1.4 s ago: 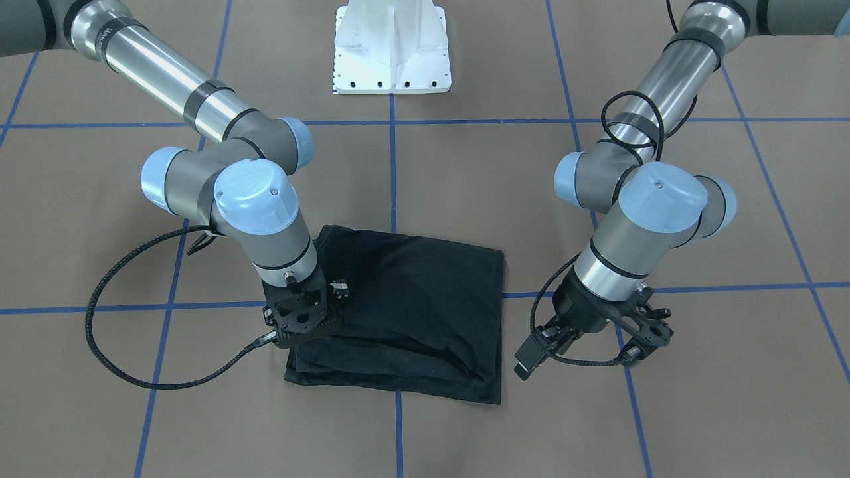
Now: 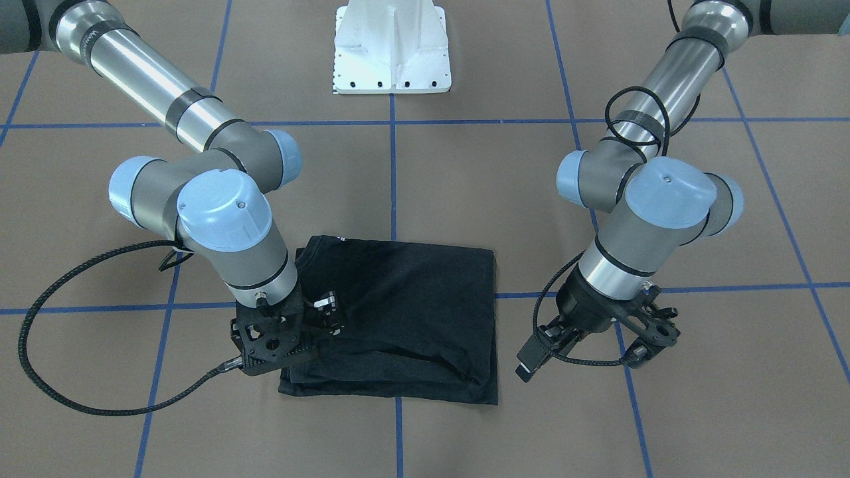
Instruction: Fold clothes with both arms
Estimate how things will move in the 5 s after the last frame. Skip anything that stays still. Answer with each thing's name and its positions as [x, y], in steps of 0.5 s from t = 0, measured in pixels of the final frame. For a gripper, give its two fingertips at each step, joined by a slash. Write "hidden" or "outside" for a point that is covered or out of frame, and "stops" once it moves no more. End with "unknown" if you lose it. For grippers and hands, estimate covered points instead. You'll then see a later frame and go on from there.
robot's left gripper: [558, 354]/[523, 377] [604, 348]/[561, 359] [736, 348]/[682, 345] outside/[804, 315] outside outside outside outside outside outside outside
robot's right gripper: [332, 340]/[282, 355] [284, 344]/[221, 359] [155, 330]/[83, 346] [10, 321]/outside outside outside outside outside outside outside outside

